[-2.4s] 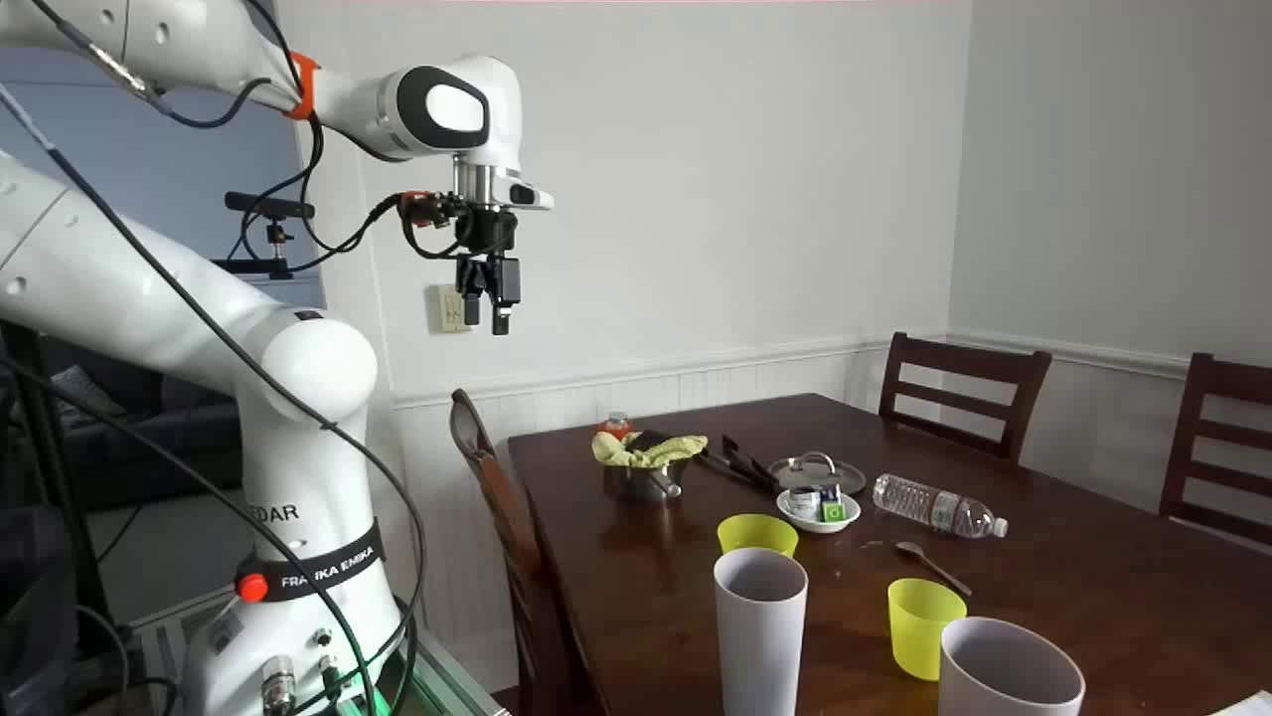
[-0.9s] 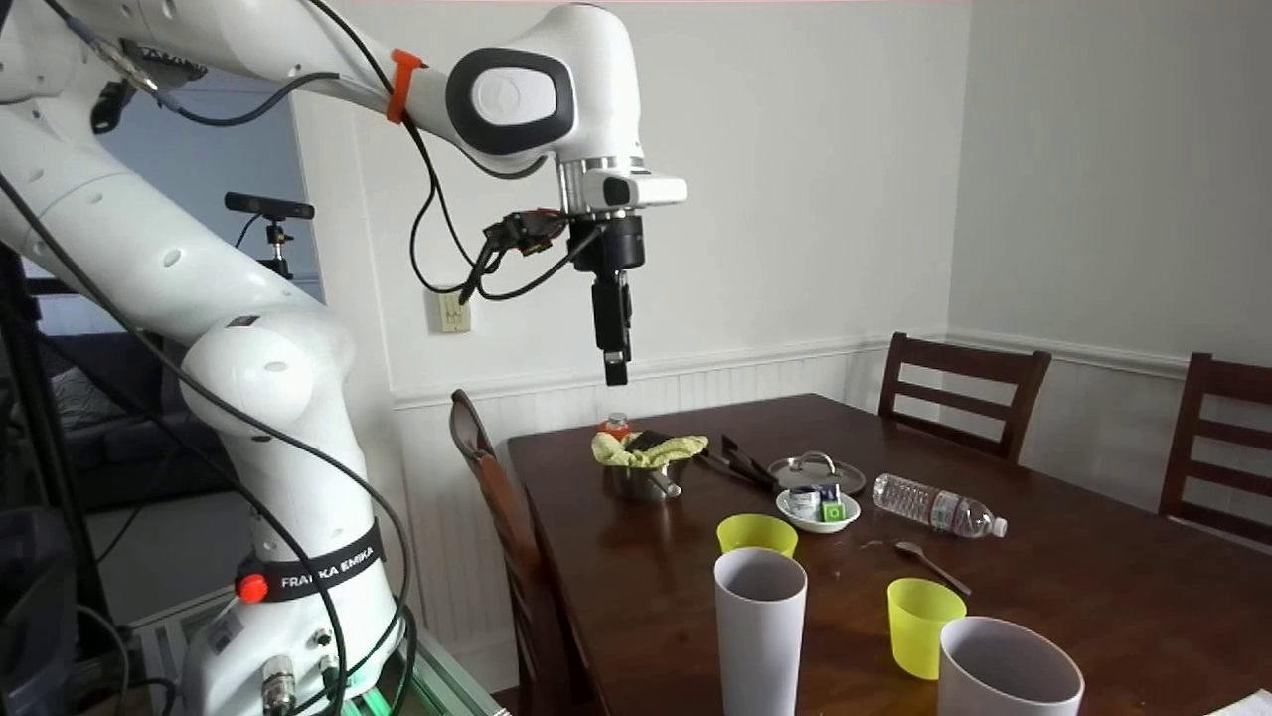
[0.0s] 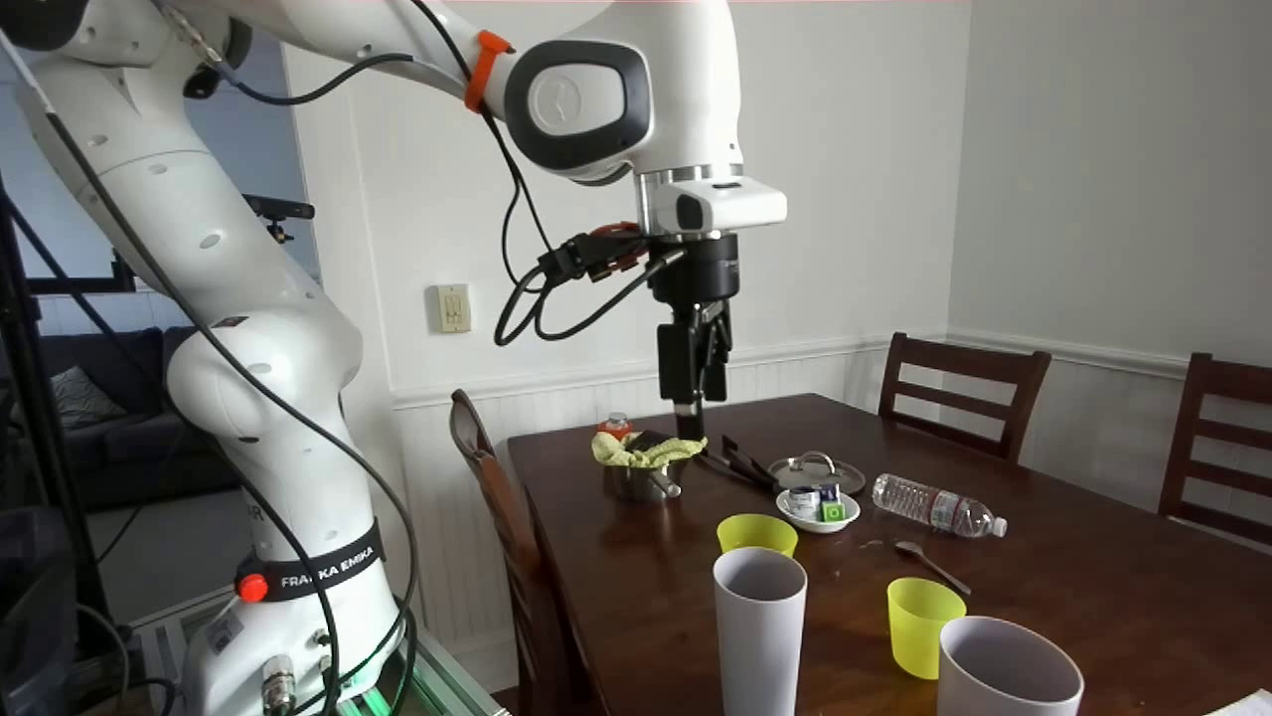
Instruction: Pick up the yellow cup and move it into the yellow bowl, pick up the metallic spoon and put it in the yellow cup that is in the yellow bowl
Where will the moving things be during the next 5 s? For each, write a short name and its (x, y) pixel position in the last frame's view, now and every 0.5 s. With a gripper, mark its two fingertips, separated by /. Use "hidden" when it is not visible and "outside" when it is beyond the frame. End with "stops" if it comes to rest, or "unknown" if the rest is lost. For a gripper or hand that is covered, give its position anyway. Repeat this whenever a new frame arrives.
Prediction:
yellow cup: (926, 629) (926, 629) (926, 629) (926, 629) (926, 629) (926, 629) (926, 629) (905, 584) (862, 515) (811, 508) (765, 512)
gripper: (691, 436)/(715, 402) (789, 474)/(796, 445) (838, 535)/(837, 505) (844, 551)/(851, 521) (898, 610)/(905, 570) (918, 636)/(920, 592) (925, 643)/(925, 617) (913, 611)/(913, 608) (874, 522)/(873, 520) (802, 484)/(800, 483) (777, 510)/(776, 509)

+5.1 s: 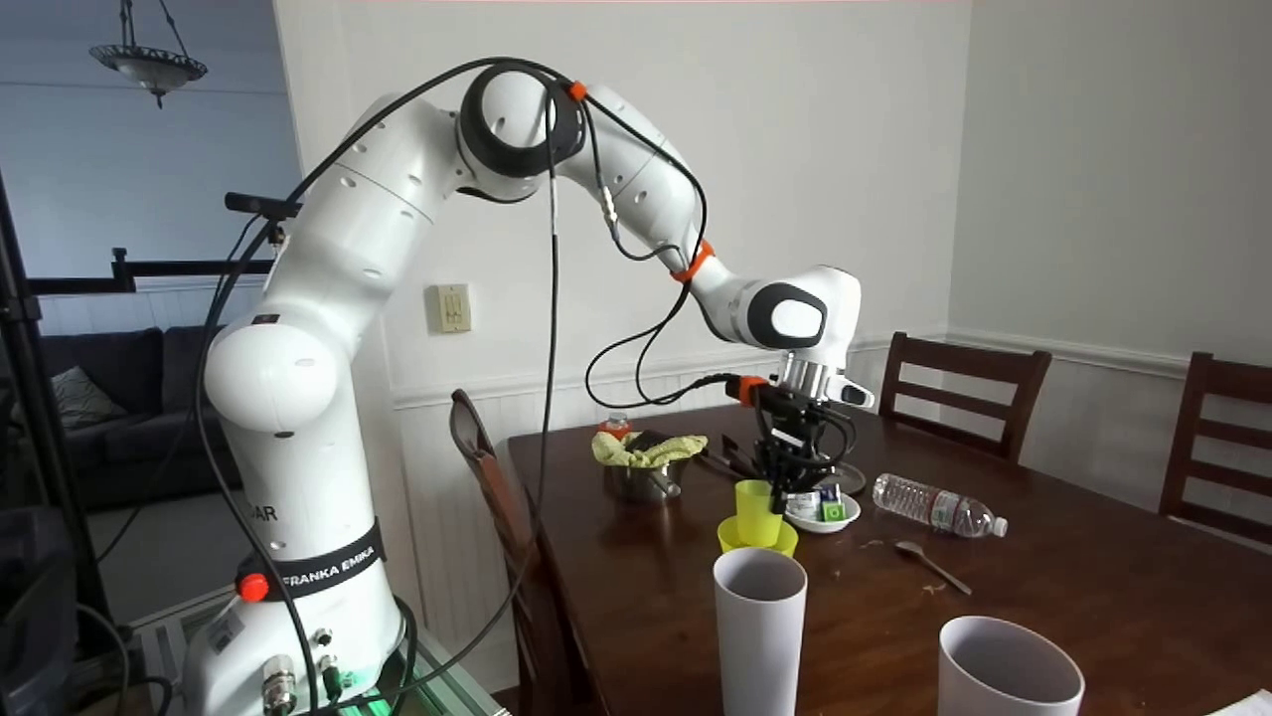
gripper: (778, 512)/(777, 512) (786, 525)/(775, 520) (826, 494)/(791, 476) (870, 475)/(836, 443) (880, 500)/(870, 467) (885, 510)/(883, 478) (894, 537)/(910, 507) (909, 551)/(932, 523) (913, 568)/(935, 542) (915, 573)/(926, 561) (921, 564)/(922, 563)

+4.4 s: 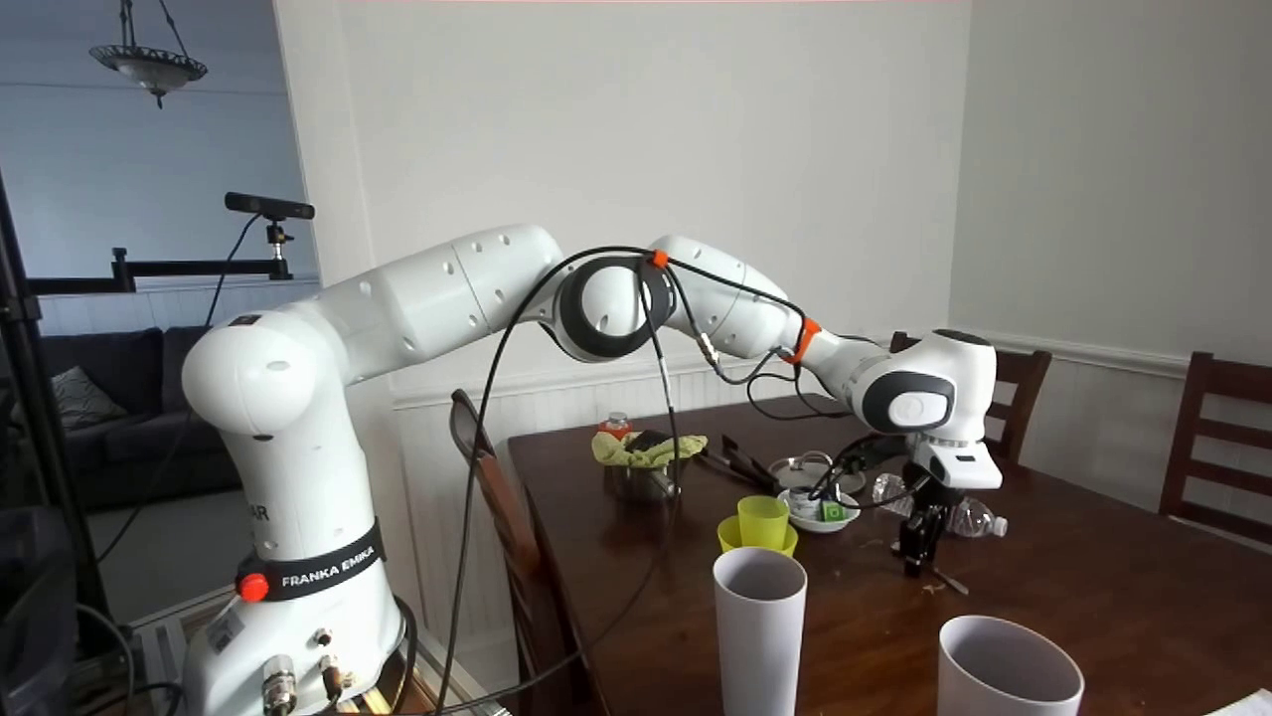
metal spoon: (928, 567) (923, 569) (922, 569) (922, 569) (922, 569) (923, 568) (924, 559) (909, 529) (894, 499) (877, 473) (849, 464)
gripper: (913, 574)/(927, 559) (921, 565)/(922, 564) (917, 540)/(918, 538) (923, 537)/(928, 525) (919, 576)/(926, 549) (922, 575)/(926, 556) (926, 564)/(926, 561) (910, 519)/(910, 516) (884, 476)/(883, 475) (881, 467)/(880, 465) (839, 433)/(837, 432)

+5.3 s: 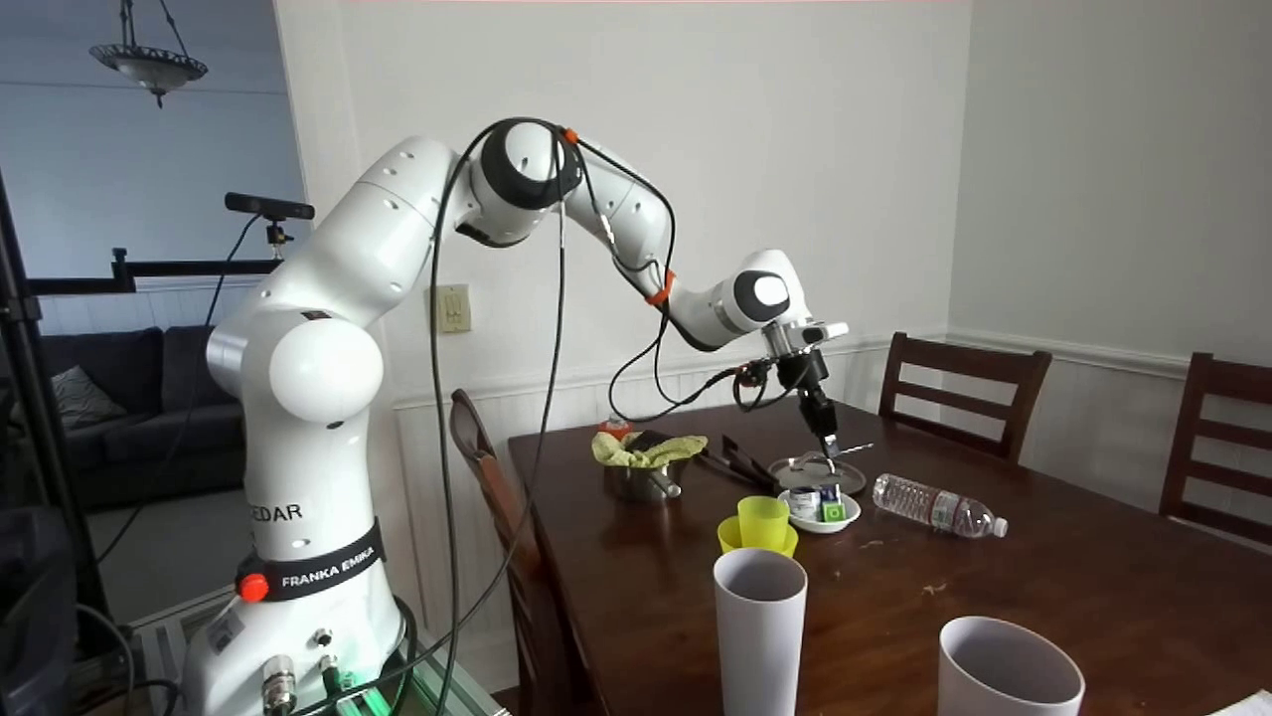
metal spoon: (831, 457) (831, 461) (812, 461) (801, 471) (796, 478) (784, 489) (781, 489) (778, 491) stops
gripper: (836, 454)/(834, 454) (834, 463)/(833, 462) (813, 460)/(812, 459) (803, 467)/(801, 465) (797, 477)/(795, 476) (793, 495)/(791, 494) (796, 494)/(794, 493) (790, 493)/(788, 492) (793, 489)/(791, 489) (787, 489)/(786, 489) (778, 500)/(777, 499)

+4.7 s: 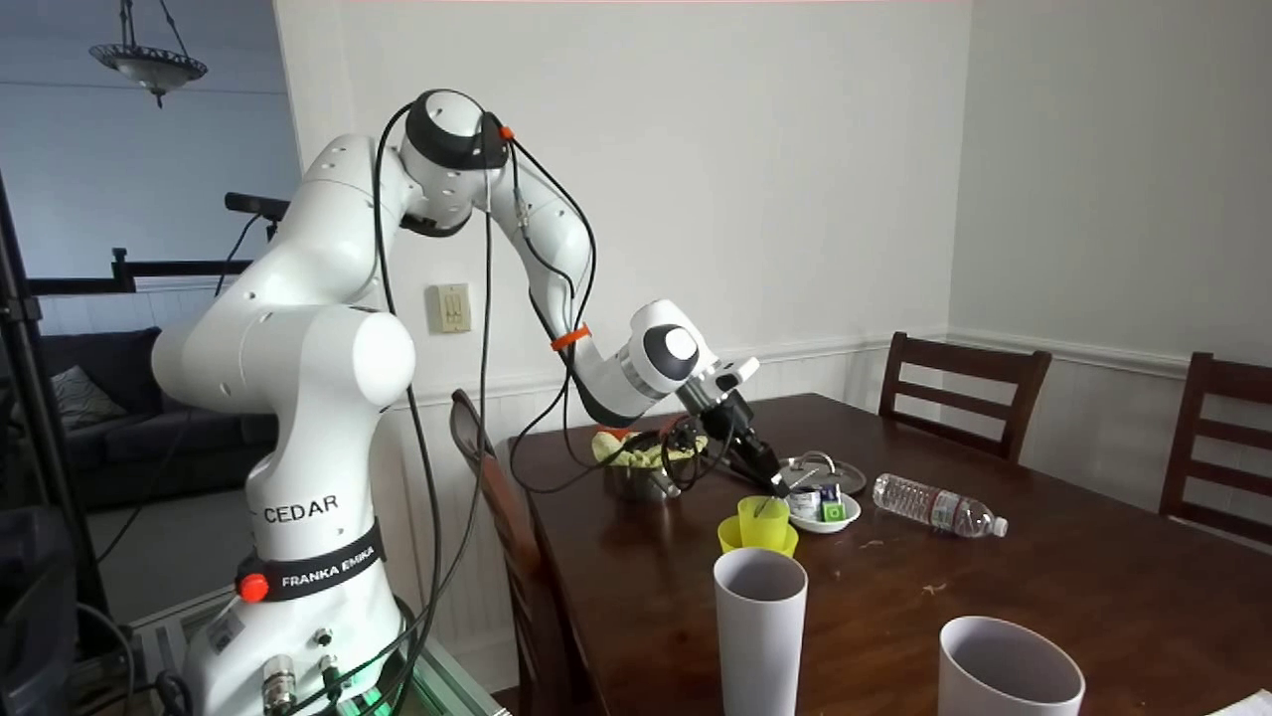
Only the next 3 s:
gripper: (784, 492)/(783, 491) (779, 504)/(776, 502) (786, 502)/(774, 494) (786, 492)/(765, 484) (786, 483)/(764, 474) (789, 445)/(763, 438) (779, 416)/(754, 406)

